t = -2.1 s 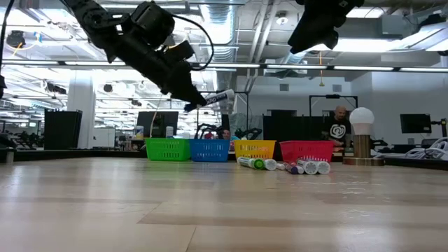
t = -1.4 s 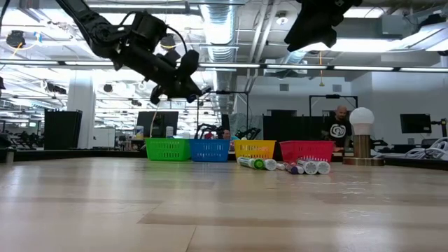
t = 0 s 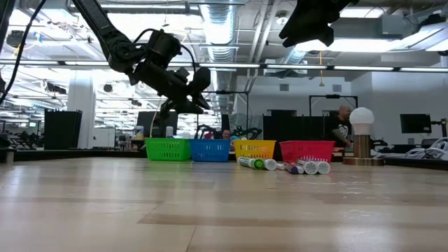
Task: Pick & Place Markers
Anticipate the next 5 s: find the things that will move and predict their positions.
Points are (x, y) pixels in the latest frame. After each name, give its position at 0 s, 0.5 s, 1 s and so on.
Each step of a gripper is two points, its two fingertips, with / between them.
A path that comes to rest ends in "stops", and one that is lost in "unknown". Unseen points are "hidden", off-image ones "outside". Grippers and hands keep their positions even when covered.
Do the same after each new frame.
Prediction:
robot's left gripper: (205, 112)/(209, 108) (215, 109)/(219, 106) (239, 95)/(239, 95) (216, 106)/(217, 105) (183, 66)/(184, 60) (164, 64)/(164, 58) (158, 80)/(158, 75) (157, 82)/(158, 77) (155, 85)/(155, 80) stops
robot's right gripper: (281, 39)/(283, 46) (280, 39)/(283, 46) (280, 39)/(283, 46) (272, 74)/(277, 80) (264, 95)/(269, 99) (247, 107)/(256, 112) (238, 134)/(248, 140) (237, 118)/(246, 121) (278, 119)/(286, 119) (324, 120)/(329, 120) (315, 142)/(324, 144)

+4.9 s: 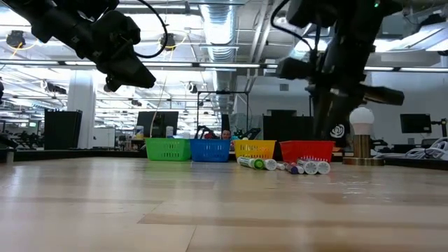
white marker with light blue cap: (318, 167) (318, 167) (328, 167) (332, 167) (334, 155) (308, 107) (258, 50) (233, 25) (228, 21) stops
robot's left gripper: (154, 87)/(154, 82) (154, 87)/(154, 82) (154, 87)/(154, 82) (153, 87)/(154, 82) (153, 87)/(154, 82) (156, 83)/(156, 78) (179, 15)/(176, 5) (196, 4)/outside (202, 15)/(199, 4) (214, 21)/outside (235, 21)/outside
robot's right gripper: (317, 136)/(322, 137) (309, 150)/(329, 154) (311, 162)/(329, 164) (320, 173)/(335, 173) (335, 173)/(340, 173) (304, 113)/(309, 115) (245, 42)/(249, 48) (226, 22)/(228, 28) (221, 13)/(224, 19) stops

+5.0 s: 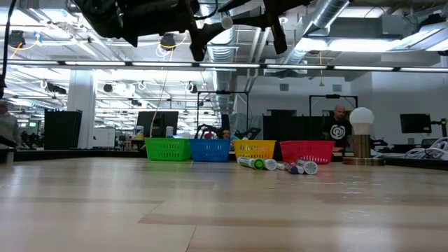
white marker with light blue cap: (225, 19) (226, 21) (221, 25) (212, 56) (209, 118) hidden hidden hidden hidden hidden hidden
white marker with dark blue cap: (306, 167) (306, 167) (306, 167) (306, 167) (306, 167) (306, 167) (306, 167) (306, 167) (305, 167) (307, 167) (319, 166)
robot's left gripper: (235, 21)/outside (234, 13)/outside (230, 14)/(228, 8) (212, 58)/(213, 54) (213, 113)/(216, 110) (210, 120)/(216, 113) (215, 90)/(217, 79) (181, 7)/outside outside stops
robot's right gripper: (220, 14)/(222, 20) (220, 16)/(223, 22) (219, 19)/(227, 37) (264, 91)/(280, 103) (287, 104)/(300, 112) (286, 103)/(301, 112) (291, 106)/(307, 114) (295, 130)/(307, 134) (299, 156)/(310, 158) (301, 161)/(311, 163) (317, 172)/(327, 173)

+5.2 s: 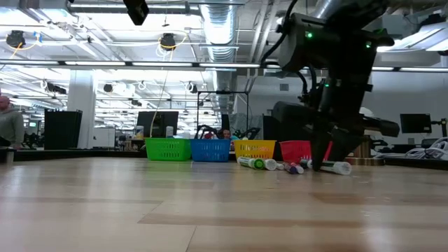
white marker with dark blue cap: (326, 166) (326, 163) (314, 134) (254, 58) hidden hidden hidden hidden hidden hidden hidden
robot's right gripper: (322, 175)/(332, 176) (329, 177)/(335, 177) (311, 148)/(317, 149) (244, 74)/(249, 76) (211, 3)/(215, 7) outside/(211, 0) outside outside outside outside outside/(232, 14)

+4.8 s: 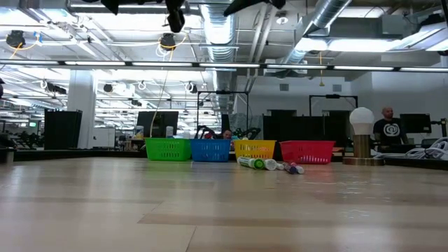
white marker with dark blue cap: hidden (201, 4) (200, 68) (200, 108) (208, 115) (212, 122) (207, 132) (198, 143) stops
robot's left gripper: outside (203, 4)/outside (202, 60)/(204, 55) (201, 106)/(203, 103) (212, 107)/(214, 105) (213, 121)/(215, 118) (214, 123)/(219, 116) (210, 111)/(214, 104) (176, 112)/(175, 109) (180, 124)/(178, 126) (182, 132)/(181, 136)
robot's right gripper: outside/(223, 14) outside/(241, 7) outside (281, 40)/(300, 43) (284, 59)/(300, 57) (278, 54)/(294, 53) (260, 41)/(276, 44) (258, 37)/(275, 42) stops

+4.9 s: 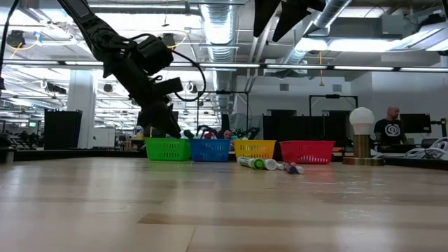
robot's left gripper: (180, 133)/(179, 137) (185, 127)/(184, 132) (185, 122)/(186, 127) (186, 126)/(185, 131) (184, 133)/(182, 139) (189, 131)/(188, 137) (192, 119)/(194, 123) (191, 84)/(194, 79) (177, 68)/(175, 56) (161, 46)/(154, 29) (158, 37)/(151, 21)
robot's right gripper: (257, 38)/(274, 42) (257, 37)/(274, 41) (257, 37)/(274, 41) (257, 37)/(274, 41) (257, 38)/(274, 42) (258, 38)/(274, 42) (258, 40)/(275, 44) (246, 66)/(268, 72) (228, 88)/(245, 98) (230, 104)/(243, 111) (232, 142)/(244, 145)

